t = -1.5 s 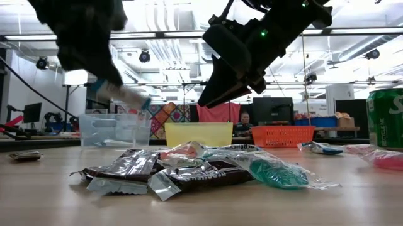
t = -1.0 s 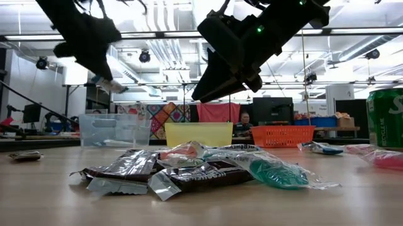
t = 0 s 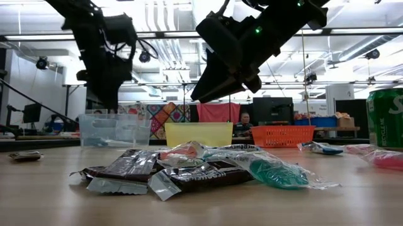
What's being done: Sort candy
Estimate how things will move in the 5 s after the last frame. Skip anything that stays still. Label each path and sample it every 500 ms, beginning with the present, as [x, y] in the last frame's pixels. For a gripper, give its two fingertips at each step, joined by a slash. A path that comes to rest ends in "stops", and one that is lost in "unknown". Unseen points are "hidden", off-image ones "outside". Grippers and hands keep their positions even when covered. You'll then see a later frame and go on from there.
small brown chocolate bar: [26, 156] [26, 156] [26, 156] [29, 156] [38, 155] [62, 123] [97, 69] [131, 15] [137, 25] [143, 35] [149, 45]
robot's left gripper: [110, 107]/[114, 108] [102, 92]/[106, 89] [37, 125]/[42, 123] [22, 150]/[27, 155] [28, 156]/[29, 157] [58, 112]/[58, 112] outside [126, 7]/[126, 7] [141, 21]/[141, 21] [145, 33]/[145, 33] [145, 39]/[145, 39]
robot's right gripper: [193, 99]/[199, 102] [194, 101]/[198, 106] [195, 103]/[200, 107] [194, 102]/[199, 106] [194, 101]/[199, 106] [194, 102]/[198, 106] [163, 36]/[164, 46] outside/[153, 13] [150, 11]/[158, 25] [142, 23]/[157, 40] [138, 40]/[146, 48]

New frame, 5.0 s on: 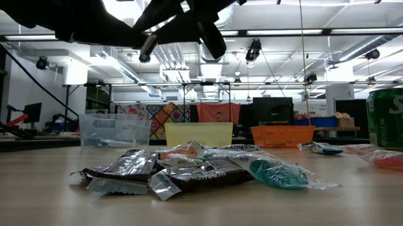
small brown chocolate bar: [149, 45] [195, 68] [241, 91] [278, 109] hidden hidden hidden hidden hidden hidden hidden
robot's left gripper: [145, 39]/[145, 39] [147, 31]/[147, 29] [145, 27]/[146, 20] [143, 37]/[142, 30] [143, 45]/[145, 35] [70, 81]/[45, 60] outside outside outside outside [60, 34]/[59, 34]
robot's right gripper: [138, 40]/[146, 48] [142, 43]/[142, 43] [218, 86]/[218, 86] [277, 110]/[279, 109] [268, 106]/[276, 101] [251, 72]/[259, 76] [231, 61]/[237, 67] [196, 44]/[203, 48] [201, 50]/[208, 55] [204, 33]/[210, 41] outside/[193, 5]

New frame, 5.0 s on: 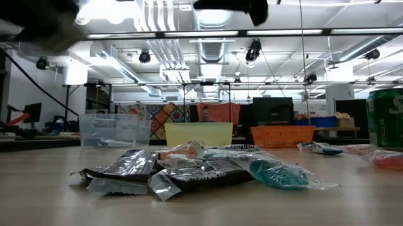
dark wrapped candy: [60, 36] hidden hidden hidden [140, 3] [232, 62] hidden hidden hidden hidden hidden
robot's left gripper: [60, 34]/[59, 34] outside outside outside outside outside outside [142, 20]/[140, 8] [138, 24]/[135, 12] [136, 22]/[132, 10] [145, 31]/[144, 22]
robot's right gripper: outside/[193, 5] [149, 3]/[158, 11] outside/[147, 1] outside/[146, 5] [136, 1]/[140, 4] [224, 65]/[225, 65] [277, 110]/[280, 109] [266, 112]/[276, 109] [247, 110]/[250, 109] [240, 133]/[242, 132] [246, 157]/[248, 155]

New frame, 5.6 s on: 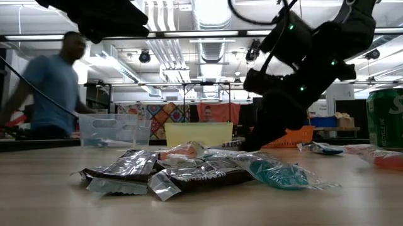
white Hershey's bar: [234, 146] [202, 70] [190, 28] [188, 29] [175, 47] [146, 84] [117, 121] [120, 141] stops
orange candy in clear wrapper: [182, 151] [182, 151] [182, 151] [182, 151] [182, 151] [182, 151] [182, 151] [182, 151] [182, 151] [167, 145] [157, 143]
brown chocolate bar with silver end: [126, 171] [126, 171] [126, 171] [126, 171] [126, 171] [126, 171] [126, 171] [126, 171] [126, 171] [126, 171] [108, 172]
dark brown chocolate bar: [120, 173] [120, 173] [120, 173] [120, 173] [120, 173] [120, 173] [120, 173] [120, 173] [120, 173] [120, 173] [107, 172]
robot's left gripper: [146, 32]/[145, 23] [155, 39]/[155, 28] [171, 28]/[173, 9] [175, 21]/[175, 20] [153, 49]/[153, 49] [117, 97]/[117, 97] [116, 113]/[119, 113] [123, 98]/[128, 98] [137, 57]/[138, 53] [134, 42]/[131, 37] [137, 30]/[134, 23]
robot's right gripper: [241, 152]/[241, 152] [205, 75]/[205, 75] [192, 38]/[192, 38] [192, 40]/[193, 41] [203, 44]/[213, 46] [201, 44]/[213, 47] [200, 43]/[211, 48] [192, 49]/[200, 59] [201, 89]/[206, 96] [182, 156]/[187, 151] [171, 159]/[175, 156]

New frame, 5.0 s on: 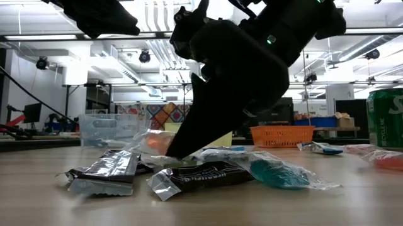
orange candy in clear wrapper: [157, 143] [163, 120] [177, 119] [191, 118] [202, 120] [201, 131] [199, 141] stops
white candy bar with blue ends: hidden [170, 152] [170, 152] [170, 152] [170, 152] [170, 152] [170, 152] [170, 152] [172, 147] [183, 125] [193, 84]
robot's left gripper: [137, 30]/[134, 23] [135, 30]/[133, 23] [133, 41]/[129, 37] [131, 43]/[129, 41] [137, 45]/[137, 41] [129, 43]/[130, 35] [127, 43]/[128, 36] [128, 42]/[129, 37] [125, 62]/[123, 59] [124, 86]/[117, 85] [154, 53]/[151, 48]
robot's right gripper: [171, 159]/[175, 156] [184, 131]/[185, 131] [183, 98]/[183, 98] [207, 102]/[207, 102] [200, 105]/[204, 106] [184, 96]/[191, 100] [169, 131]/[178, 132] [155, 154]/[176, 156] [168, 159]/[172, 159] [174, 120]/[174, 120] [191, 68]/[191, 68]

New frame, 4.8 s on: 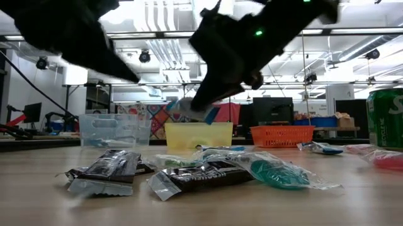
white candy bar with blue ends: [192, 110] [195, 45] [198, 22] [199, 12] [198, 19] [150, 71] [118, 114] [117, 127] [113, 132] [109, 134] [108, 135]
robot's left gripper: [137, 79]/[135, 79] [164, 44]/[163, 38] [181, 17]/[181, 6] [186, 10]/outside [189, 9]/[189, 8] [138, 69]/[138, 69] [114, 103]/[115, 103] [116, 112]/[118, 114] [117, 116]/[121, 120] [145, 75]/[147, 74] [155, 44]/[152, 39]
robot's right gripper: [195, 105]/[195, 105] [195, 43]/[195, 43] [206, 13]/[206, 13] [201, 10]/[201, 10] [199, 13]/[200, 14] [207, 34]/[218, 40] [209, 43]/[220, 48] [211, 73]/[221, 75] [214, 81]/[222, 83] [256, 102]/[264, 109] [319, 121]/[328, 120]

